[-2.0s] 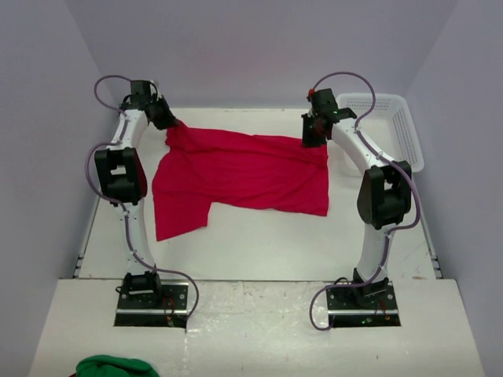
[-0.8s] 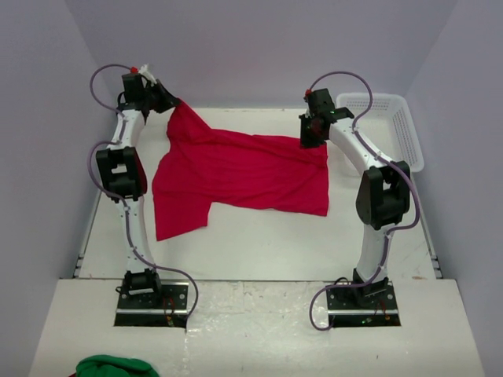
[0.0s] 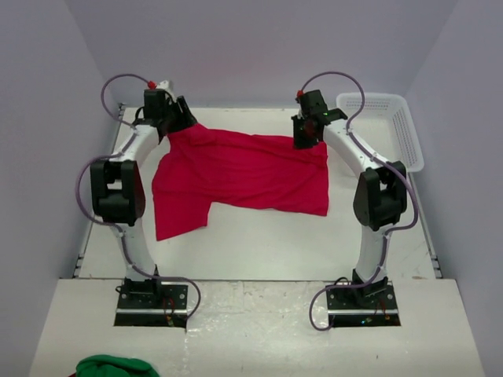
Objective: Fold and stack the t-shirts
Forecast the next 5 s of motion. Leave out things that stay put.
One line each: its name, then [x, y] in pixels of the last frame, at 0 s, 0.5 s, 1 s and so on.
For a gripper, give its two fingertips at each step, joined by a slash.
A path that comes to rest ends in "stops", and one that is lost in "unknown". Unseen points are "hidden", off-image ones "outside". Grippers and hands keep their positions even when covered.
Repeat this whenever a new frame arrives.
robot's left gripper: [184, 125]/[196, 121] [189, 128]/[192, 127] [195, 147]/[199, 145] [190, 141]/[194, 139] [186, 141]/[190, 139] [190, 142]/[194, 140] [193, 142]/[194, 142] [198, 130]/[198, 130] [218, 142]/[218, 142] [204, 160]/[208, 158] [181, 163]/[183, 162]

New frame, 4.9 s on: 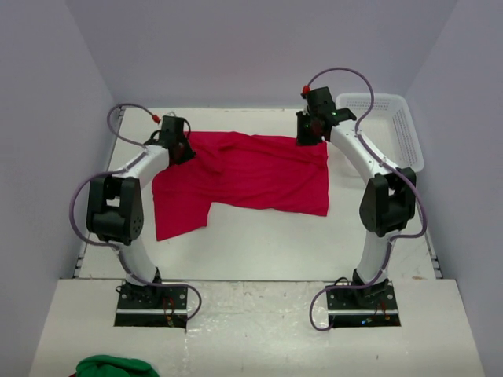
robot's left gripper: [189, 158]/[191, 157] [185, 159]/[188, 157] [180, 158]/[183, 156] [178, 161]/[182, 158] [180, 161]/[183, 159] [181, 161]/[183, 160] [184, 159]/[184, 159] [178, 157]/[178, 157] [172, 163]/[172, 163] [171, 174]/[171, 174] [168, 179]/[168, 179]

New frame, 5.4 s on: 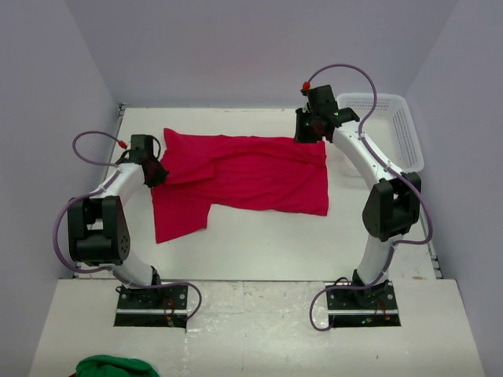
robot's left gripper: [163, 181]/[163, 181] [160, 182]/[160, 182] [161, 182]/[161, 182] [162, 183]/[162, 183] [162, 184]/[162, 184] [162, 184]/[162, 184] [162, 184]/[162, 184] [162, 184]/[162, 184] [155, 185]/[165, 177] [164, 143]/[164, 143] [186, 132]/[186, 132]
robot's right gripper: [295, 141]/[298, 141] [294, 147]/[303, 148] [308, 165]/[318, 167] [316, 163]/[326, 165] [319, 157]/[325, 158] [320, 163]/[322, 164] [327, 166]/[327, 166] [335, 163]/[335, 163] [326, 165]/[333, 166] [308, 150]/[308, 150] [307, 143]/[307, 143]

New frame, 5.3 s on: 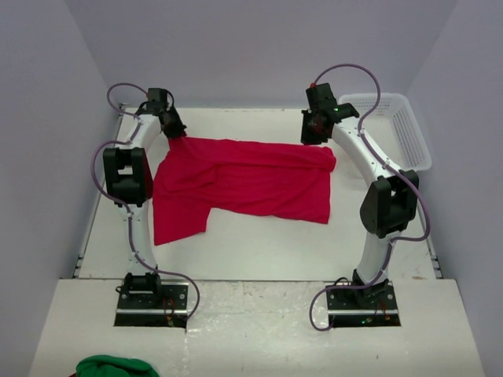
robot's left gripper: [186, 134]/[186, 134] [177, 151]/[177, 151] [174, 149]/[174, 149] [166, 123]/[167, 123] [156, 202]/[158, 201] [151, 222]/[152, 222] [148, 235]/[153, 233] [153, 243]/[159, 241] [150, 250]/[164, 245] [155, 249]/[164, 245] [158, 248]/[164, 245]
robot's right gripper: [305, 143]/[305, 143] [305, 143]/[305, 143] [291, 159]/[298, 159] [292, 177]/[306, 178] [301, 208]/[315, 211] [298, 197]/[311, 201] [296, 194]/[308, 196] [296, 192]/[309, 194] stops

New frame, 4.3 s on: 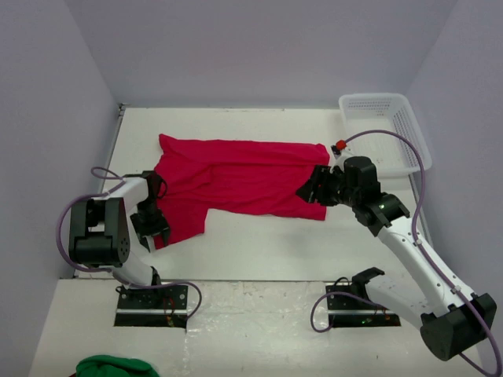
robot's left gripper: [151, 250]/[164, 245] [157, 248]/[164, 245] [161, 247]/[164, 245] [166, 239]/[166, 239] [168, 233]/[168, 233] [170, 233]/[170, 233] [170, 233]/[170, 233] [171, 232]/[171, 232] [172, 232]/[172, 232] [167, 231]/[167, 231] [153, 216]/[153, 216]
robot's right gripper: [297, 192]/[310, 192] [297, 191]/[310, 192] [299, 191]/[312, 193] [297, 199]/[311, 203] [308, 209]/[322, 215] [316, 212]/[329, 219] [320, 216]/[328, 221] [319, 215]/[326, 220] [323, 216]/[323, 216] [326, 214]/[326, 214] [331, 216]/[331, 216]

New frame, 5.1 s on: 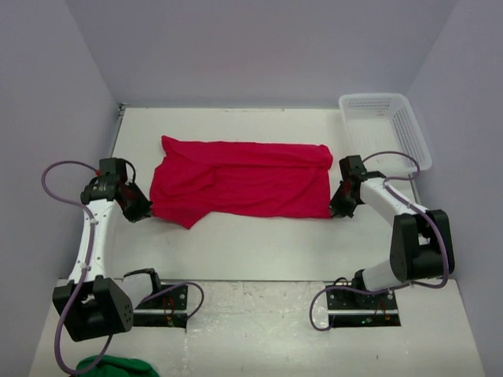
red t-shirt: [238, 181] [240, 181] [243, 178] [243, 174] [243, 172] [244, 170] stops
robot's left gripper: [151, 214]/[151, 214] [149, 214]/[149, 214] [143, 199]/[143, 199] [145, 188]/[145, 188] [146, 173]/[146, 173] [152, 156]/[152, 156] [157, 147]/[157, 147] [160, 141]/[160, 141] [164, 135]/[164, 135] [167, 135]/[167, 135] [171, 142]/[171, 142]
robot's right gripper: [332, 216]/[332, 216] [338, 216]/[338, 216] [340, 210]/[340, 210] [342, 196]/[342, 196] [342, 187]/[342, 187] [341, 178]/[341, 178] [340, 169]/[340, 169] [336, 162]/[336, 162] [334, 158]/[334, 158] [331, 159]/[331, 159] [328, 159]/[328, 159]

